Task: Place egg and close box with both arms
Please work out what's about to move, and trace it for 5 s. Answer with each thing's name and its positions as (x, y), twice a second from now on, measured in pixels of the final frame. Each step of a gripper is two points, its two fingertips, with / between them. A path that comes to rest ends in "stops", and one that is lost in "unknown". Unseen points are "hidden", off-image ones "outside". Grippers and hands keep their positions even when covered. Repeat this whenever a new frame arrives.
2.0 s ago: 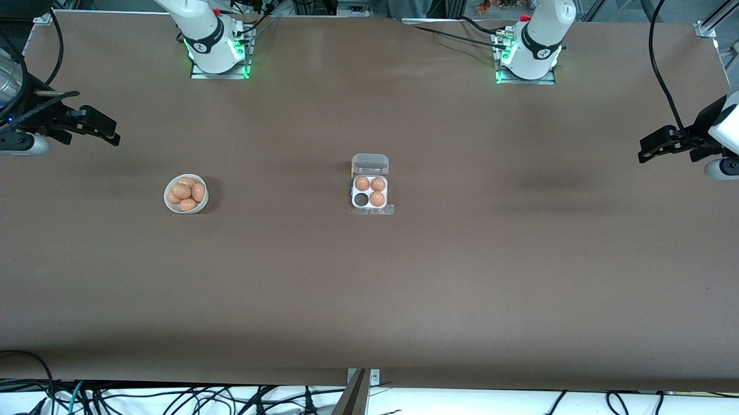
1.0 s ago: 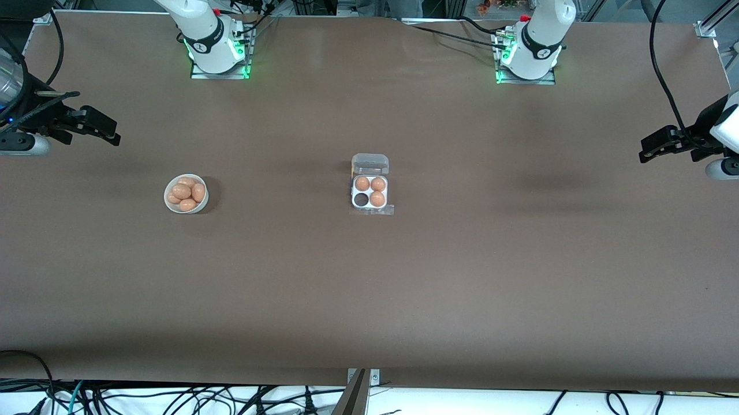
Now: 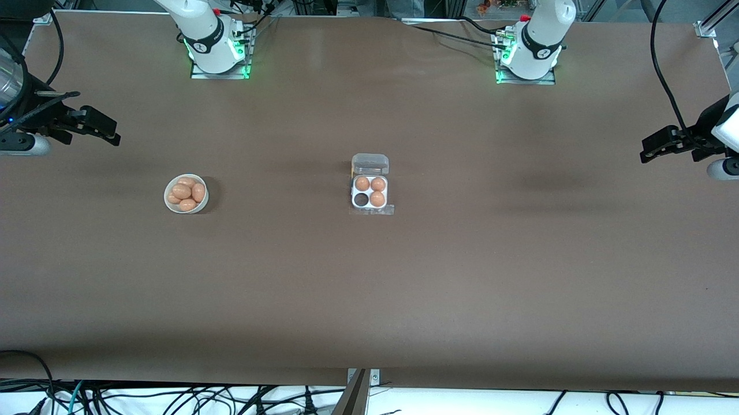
robot's right gripper: (72, 140)/(116, 141) (72, 140)/(116, 141) (79, 146)/(122, 147) (118, 184)/(156, 186) (149, 197)/(182, 198) (154, 193)/(185, 193) (160, 193)/(191, 193) (165, 193)/(195, 194) (175, 195)/(190, 195) (175, 195)/(190, 195) (171, 199)/(187, 198)

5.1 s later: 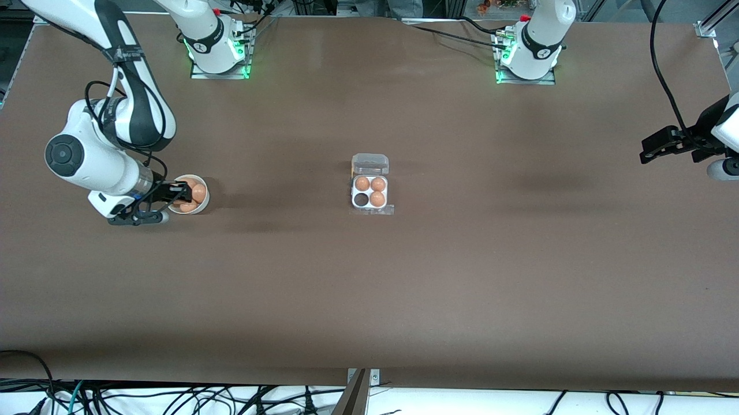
brown egg: (181, 194) (242, 195) (304, 196) (354, 197) hidden hidden hidden (361, 198) stops
robot's left gripper: (644, 159)/(692, 157) (644, 159)/(692, 157) (644, 159)/(692, 157) (644, 159)/(692, 157) (643, 159)/(692, 157) (641, 159)/(689, 158) (603, 161)/(638, 164) (536, 167)/(550, 168) (474, 160)/(479, 160) (424, 142)/(426, 142) (395, 122)/(396, 122)
robot's right gripper: (172, 200)/(188, 199) (224, 201)/(240, 202) (297, 198)/(312, 202) (341, 193)/(356, 198) (352, 189)/(367, 194) (355, 192)/(370, 196) (349, 193)/(373, 201) (339, 203)/(369, 210) (296, 212)/(328, 218) (239, 212)/(275, 216) (159, 188)/(199, 190)

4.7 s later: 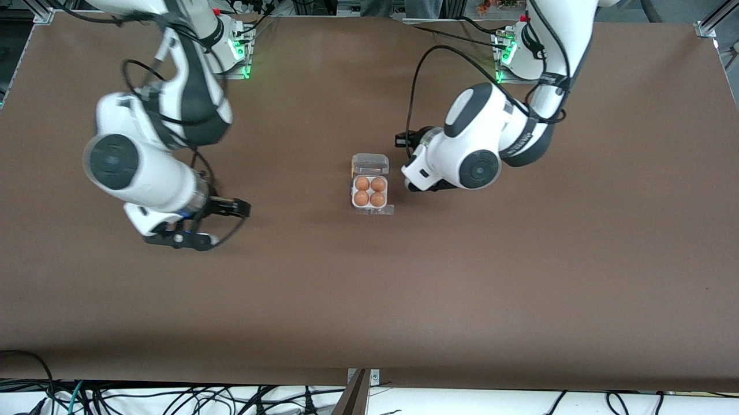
robot's left gripper: (410, 134)/(411, 134) (388, 119)/(389, 119) (379, 134)/(380, 134) (373, 147)/(374, 146) (375, 166)/(376, 165) (390, 185)/(394, 185) (460, 227)/(484, 219) (515, 239)/(554, 227) (591, 236)/(636, 229) (634, 219)/(682, 214) (653, 194)/(700, 187)
robot's right gripper: (206, 210)/(243, 214) (132, 164)/(172, 166) (88, 138)/(131, 141) (78, 160)/(122, 160) (71, 168)/(116, 168) stops

